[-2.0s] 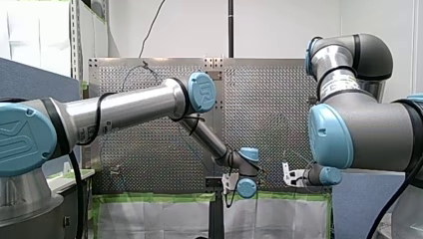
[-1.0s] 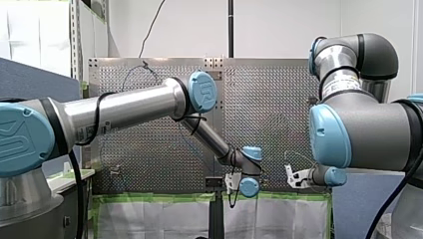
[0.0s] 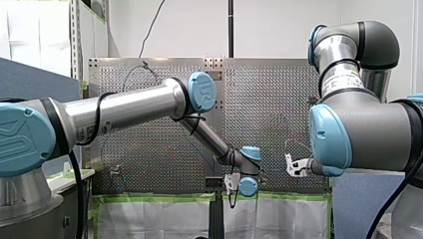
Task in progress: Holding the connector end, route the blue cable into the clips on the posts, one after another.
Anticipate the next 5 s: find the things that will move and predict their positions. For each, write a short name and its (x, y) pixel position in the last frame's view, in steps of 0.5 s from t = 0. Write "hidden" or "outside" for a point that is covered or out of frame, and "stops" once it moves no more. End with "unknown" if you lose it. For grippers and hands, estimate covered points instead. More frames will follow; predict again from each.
robot's left gripper: (255, 175) (257, 173) (256, 182) (253, 183) (263, 181) (257, 177) (253, 174) (250, 170) (251, 171) (249, 170) (248, 168)

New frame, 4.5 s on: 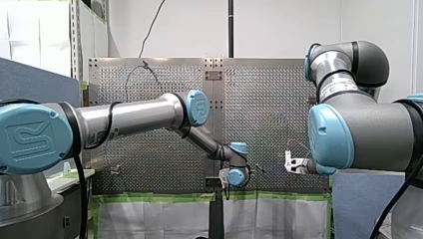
robot's left gripper: (249, 170) (248, 168) (249, 169) (248, 175) (255, 170) (259, 174) (259, 181) (263, 175) (263, 174) (263, 174) (265, 169)

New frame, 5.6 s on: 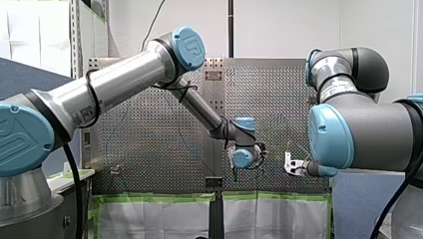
blue cable: (196, 154) (196, 154) (196, 154) (196, 154) (196, 154) (196, 154) (197, 151) (199, 144) (200, 141) stops
robot's left gripper: (264, 148) (257, 132) (239, 119) (238, 111) (232, 103) (226, 111) (218, 130) (205, 143) (191, 155) stops
robot's right gripper: (287, 169) (286, 169) (286, 169) (285, 169) (285, 169) (290, 171) (293, 172) (302, 164) (299, 145) (296, 139) (296, 139)

